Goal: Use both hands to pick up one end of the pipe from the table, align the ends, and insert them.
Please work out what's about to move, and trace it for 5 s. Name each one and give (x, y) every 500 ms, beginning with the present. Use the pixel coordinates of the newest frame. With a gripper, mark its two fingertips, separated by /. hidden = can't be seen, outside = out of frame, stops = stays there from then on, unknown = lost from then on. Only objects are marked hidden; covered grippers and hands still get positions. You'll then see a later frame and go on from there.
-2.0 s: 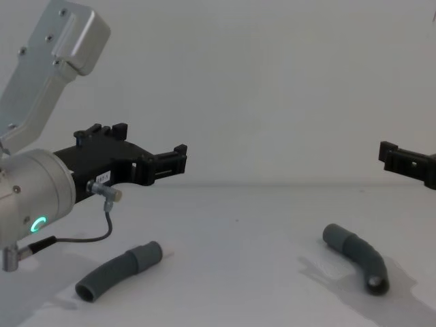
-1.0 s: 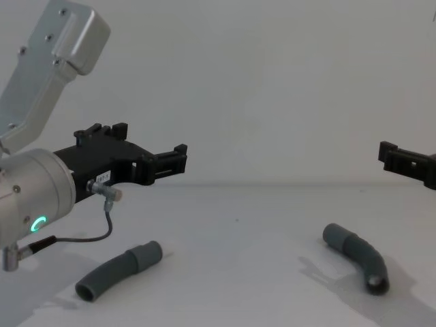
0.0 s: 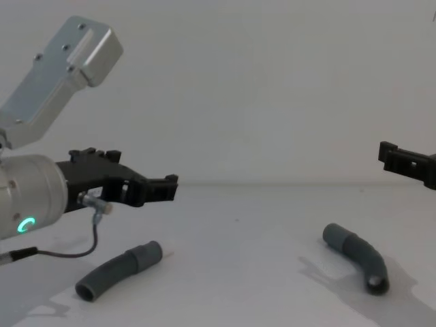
left gripper: (174, 185)/(115, 158) (159, 193)/(104, 165) (164, 208)/(116, 178) (152, 230)/(107, 202) (151, 247)/(108, 217) (157, 255)/(115, 228) (154, 259)/(111, 230) (150, 263)/(106, 235) (147, 269)/(105, 242) (142, 270)/(110, 249) (139, 268)/(114, 252)

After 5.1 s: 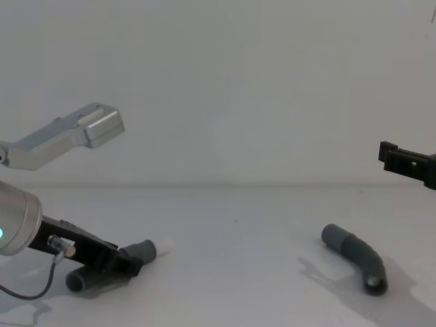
right gripper: (382, 151)/(435, 160) (379, 151)/(435, 157) (373, 165)/(428, 164) (365, 189)/(418, 182) (353, 209)/(405, 199) (340, 226)/(392, 215) (331, 241)/(384, 228) (326, 252)/(380, 238) (327, 259)/(379, 244) (330, 263)/(379, 249) (338, 264)/(370, 253)

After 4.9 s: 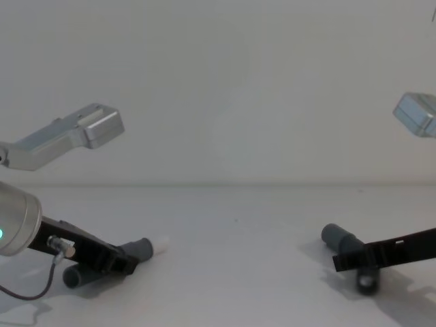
gray corrugated hose with white connector: (115, 261) (115, 261) (118, 251) (126, 217) (139, 180) (150, 163) (160, 163) (167, 170) (172, 175) (176, 180) (179, 185)
gray corrugated hose with gray cuff: (355, 255) (352, 260) (355, 243) (360, 205) (361, 173) (357, 169) (351, 177) (347, 186) (344, 194) (341, 200) (341, 202)
left gripper: (134, 266)/(120, 255) (134, 266)/(120, 255) (137, 257)/(123, 245) (146, 223)/(131, 210) (158, 188)/(143, 172) (167, 173)/(154, 153) (175, 175)/(164, 152) (180, 185)/(172, 159) (184, 191)/(177, 164) (188, 195)/(181, 168) (191, 201)/(185, 173)
right gripper: (336, 264)/(373, 252) (346, 263)/(359, 256) (349, 247)/(362, 240) (355, 211)/(369, 203) (357, 180)/(372, 168) (353, 177)/(366, 161) (348, 186)/(357, 167) (345, 196)/(351, 174) (341, 205)/(346, 182) (338, 211)/(343, 188) (338, 214)/(342, 190)

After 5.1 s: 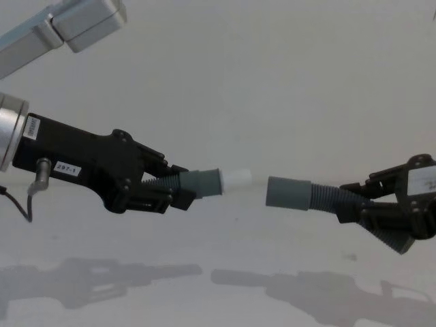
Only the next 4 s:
gray corrugated hose with white connector: (180, 186) (186, 191) (186, 196) (185, 200) (185, 204) (185, 206) (187, 204) (186, 204) (182, 210)
gray corrugated hose with gray cuff: (341, 202) (341, 202) (340, 206) (339, 209) (338, 212) (332, 208) (326, 204) (321, 206) (317, 206)
left gripper: (191, 202)/(185, 174) (197, 208)/(191, 179) (196, 212)/(191, 183) (196, 215)/(191, 187) (196, 219)/(191, 191) (196, 221)/(191, 193) (198, 220)/(193, 191) (198, 221)/(194, 191) (195, 226)/(191, 196)
right gripper: (338, 214)/(342, 190) (338, 214)/(342, 190) (337, 217)/(340, 193) (335, 219)/(339, 196) (334, 222)/(337, 198) (328, 219)/(332, 195) (320, 212)/(325, 187) (316, 215)/(320, 190) (312, 214)/(315, 190)

